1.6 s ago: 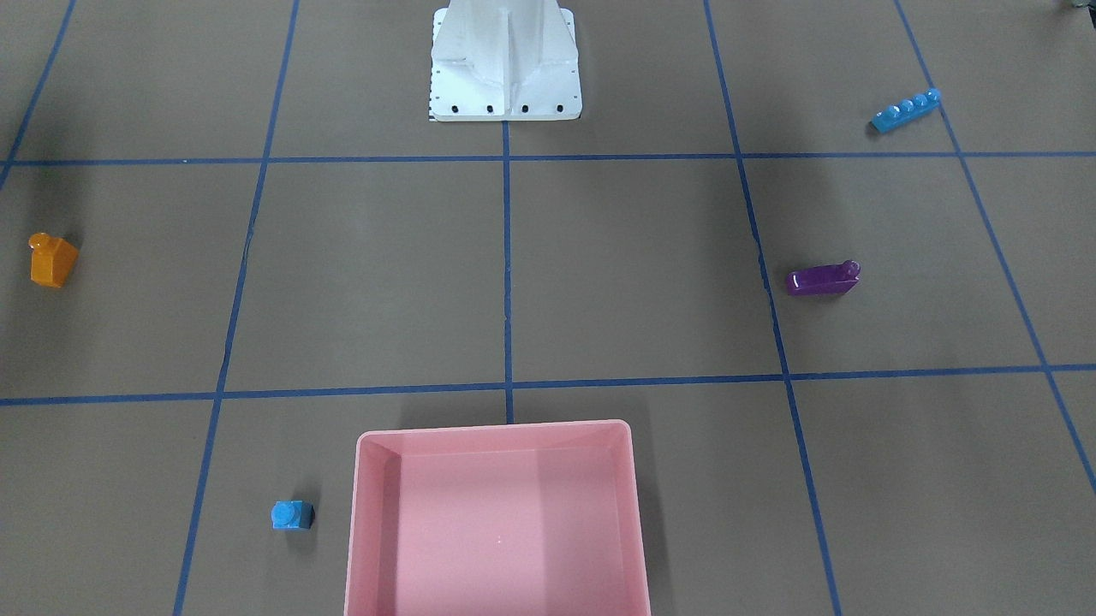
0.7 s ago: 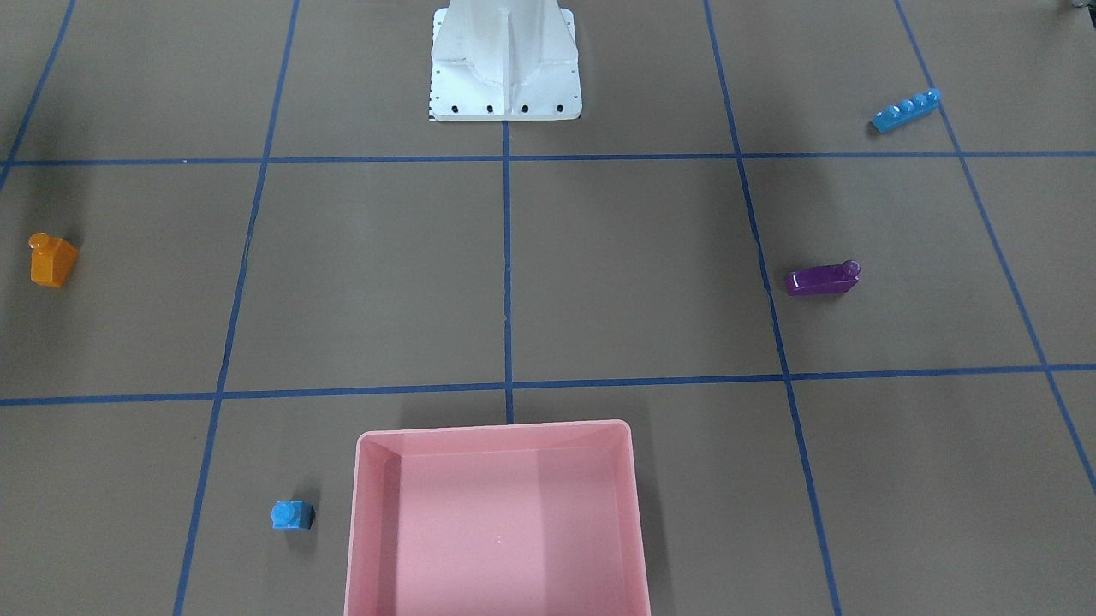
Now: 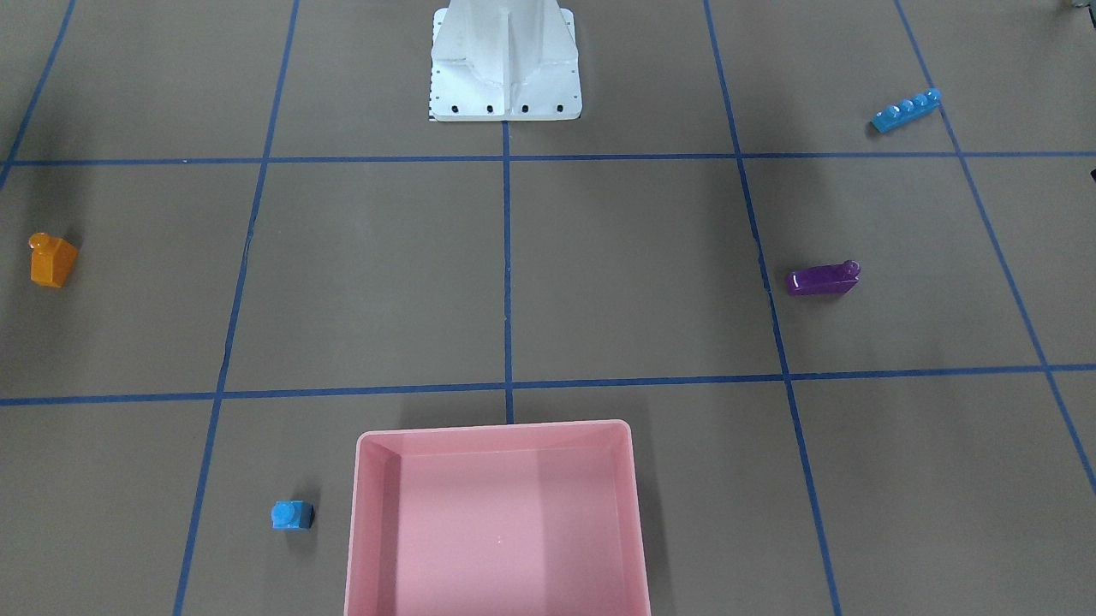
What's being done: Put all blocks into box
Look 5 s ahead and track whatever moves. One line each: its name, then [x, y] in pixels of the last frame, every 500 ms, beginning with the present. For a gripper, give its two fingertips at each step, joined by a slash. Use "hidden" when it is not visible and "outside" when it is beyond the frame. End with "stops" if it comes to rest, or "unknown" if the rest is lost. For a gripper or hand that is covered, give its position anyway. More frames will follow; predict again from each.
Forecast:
orange block: [51, 260] [51, 260] [51, 260] [51, 260] [51, 260] [70, 269] [121, 292] [199, 342] [327, 443] [452, 538] [539, 519]
robot's left gripper: outside [1090, 201]/[1031, 191] [1007, 213]/[955, 210] [993, 215]/[942, 213] [990, 215]/[939, 213] [984, 215]/[933, 213] [944, 221]/[897, 227] [883, 229]/[842, 250] [835, 234]/[800, 263] [837, 241]/[810, 277] [838, 260]/[818, 300]
robot's right gripper: outside outside [18, 235]/outside [60, 238]/outside [77, 251]/[17, 262] [89, 257]/[54, 258] [121, 271]/[99, 270] [217, 349]/[194, 343] [378, 492]/[355, 478] [475, 547]/[446, 526] [488, 553]/[423, 512]

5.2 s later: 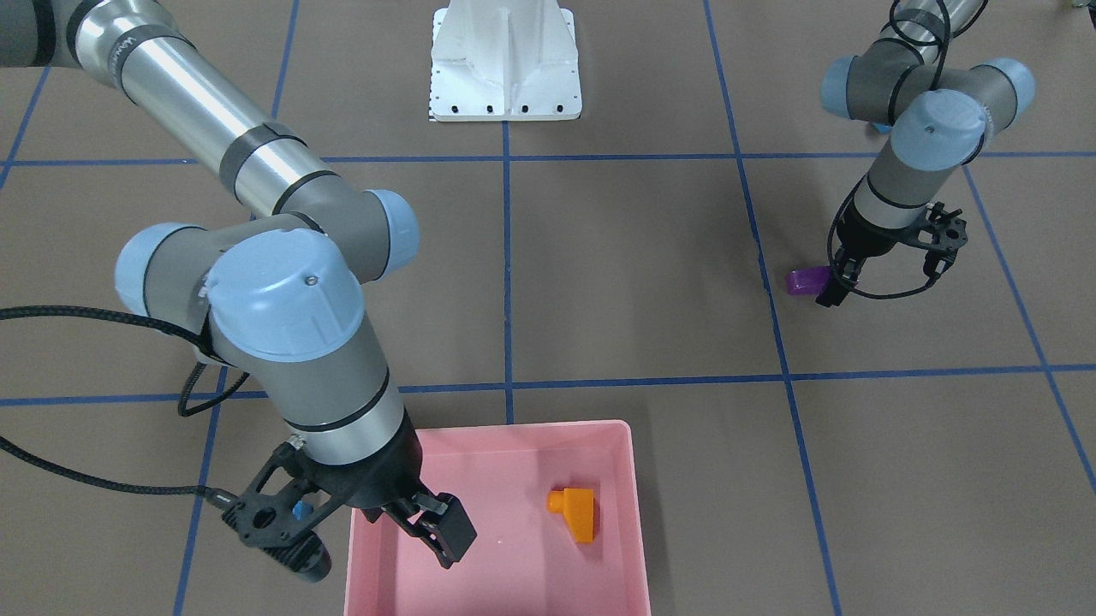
purple block: [824, 279] [824, 279] [811, 284] [788, 294] [751, 349] [710, 415] [669, 480] [629, 508] [585, 534] [540, 560] [504, 582]
small blue block: [291, 515] [291, 515] [291, 515] [291, 515] [291, 515] [291, 515] [291, 515] [295, 515] [359, 510] [423, 505] [479, 503]
robot's left gripper: [841, 262]/[822, 303] [846, 261]/[831, 304] [839, 267]/[828, 300] [806, 286]/[801, 303] [758, 309]/[752, 329] [717, 379]/[711, 407] [684, 467]/[680, 500] [646, 496]/[640, 528] [620, 481]/[606, 533] [656, 405]/[623, 474] [813, 261]/[768, 289]
robot's right gripper: [454, 557]/[386, 516] [427, 552]/[358, 512] [352, 574]/[282, 537] [273, 594]/[205, 557] [299, 567]/[237, 538] [306, 551]/[246, 525] [317, 539]/[261, 515] [311, 531]/[281, 519] [285, 558]/[262, 548] [371, 572]/[344, 558] [497, 484]/[455, 467]

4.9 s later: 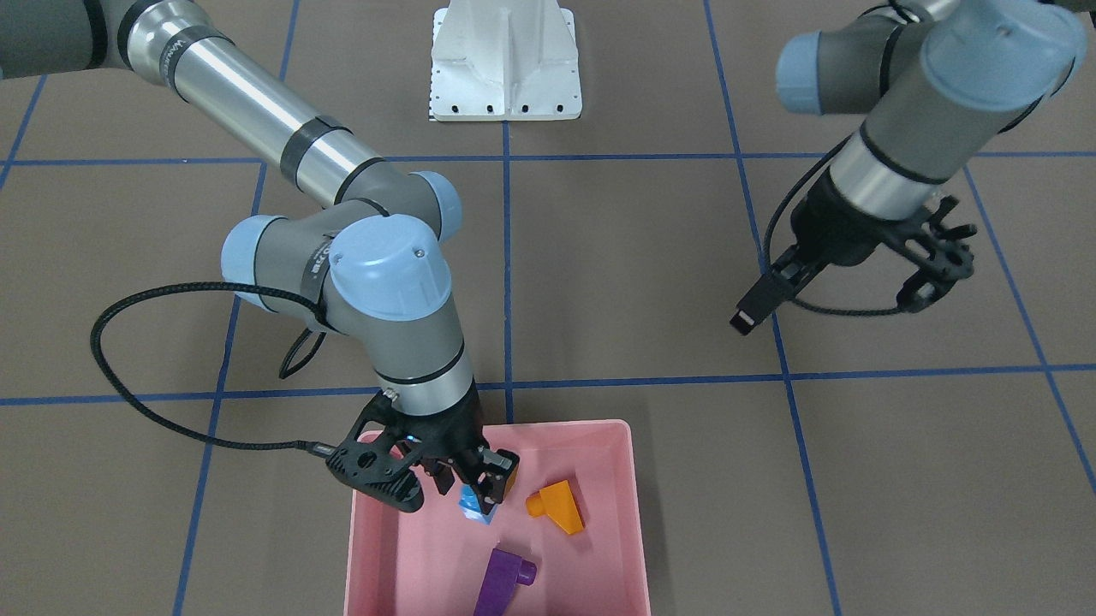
small blue block: [476, 501] [492, 510] [507, 519] stops
long blue block: hidden hidden [906, 111] [906, 111] [906, 111] [906, 111] [904, 111] [901, 111] [877, 110] [830, 150] [774, 216]
robot's left gripper: [784, 289]/[742, 324] [903, 183]/[844, 186] [977, 146]/[917, 128] [1000, 137]/[949, 107] [981, 139]/[945, 101] [937, 130]/[909, 89] [929, 131]/[903, 94] [914, 123]/[891, 92] [884, 116]/[873, 102] [832, 145]/[819, 132] [792, 221]/[774, 210]
robot's right gripper: [484, 504]/[447, 487] [467, 368]/[401, 346] [285, 279]/[221, 265] [169, 225]/[101, 217] [103, 184]/[31, 186] [78, 166]/[7, 171] [70, 162]/outside [48, 150]/outside outside outside outside

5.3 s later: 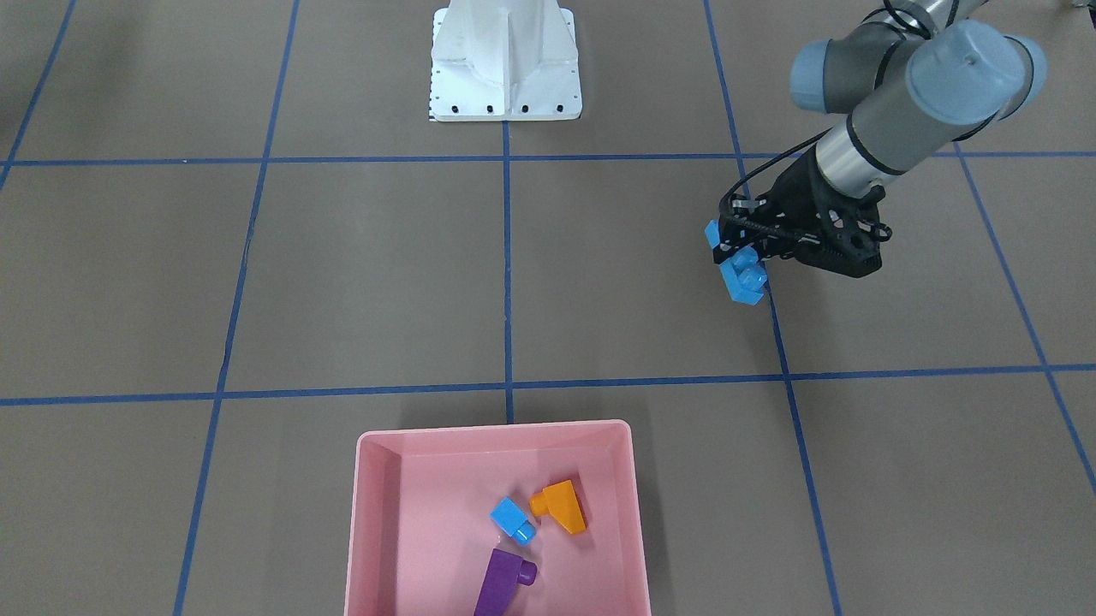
orange block: [560, 505] [560, 505] [560, 505] [560, 505] [577, 515] [591, 524] stops
long blue block: [735, 262] [665, 342] [605, 421] [573, 498] [518, 496] [481, 484] stops
green block: hidden hidden hidden hidden hidden hidden hidden hidden [437, 530] [416, 578] [411, 590]
robot's left gripper: [734, 268]/[713, 262] [650, 325]/[625, 325] [605, 424]/[576, 429] [571, 493]/[542, 500] [573, 488]/[521, 500] [698, 434]/[628, 446] [929, 406]/[862, 401] outside/[1050, 366] outside/[1082, 319] outside/[1073, 268] outside/[1070, 234]
robot's right gripper: outside outside outside outside outside [9, 316]/outside [247, 435]/[220, 432] [416, 483]/[389, 477] [462, 491]/[402, 475] [296, 427]/[227, 415] [48, 314]/outside

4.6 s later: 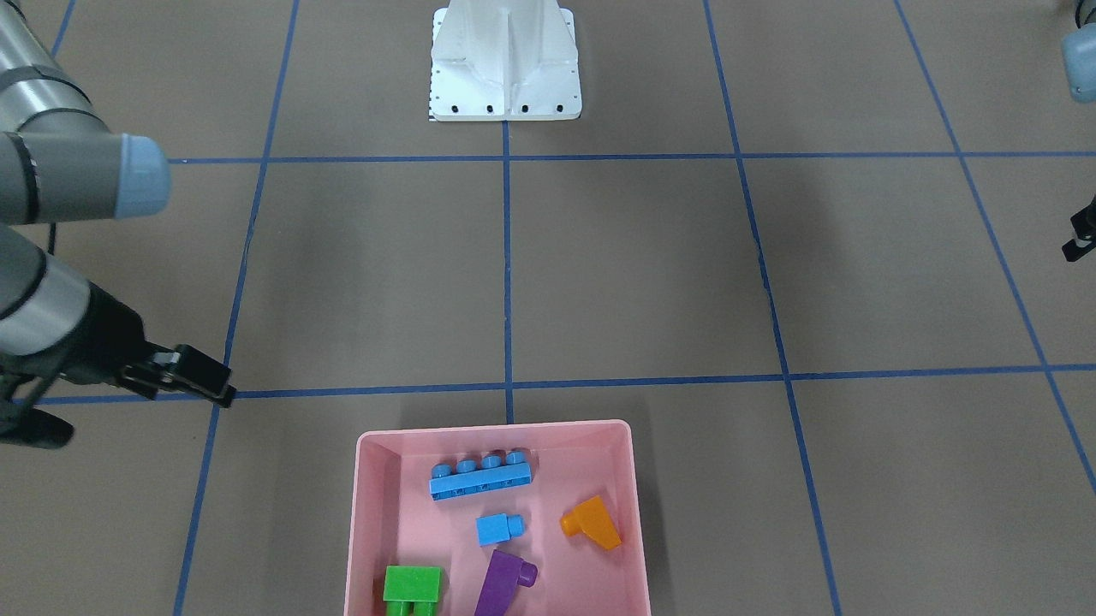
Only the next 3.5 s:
robot's left gripper: outside/[1070, 257] outside/[1075, 226] outside/[1081, 205] outside/[1080, 203] stops
robot's right gripper: [232, 400]/[163, 392] outside outside outside outside outside stops

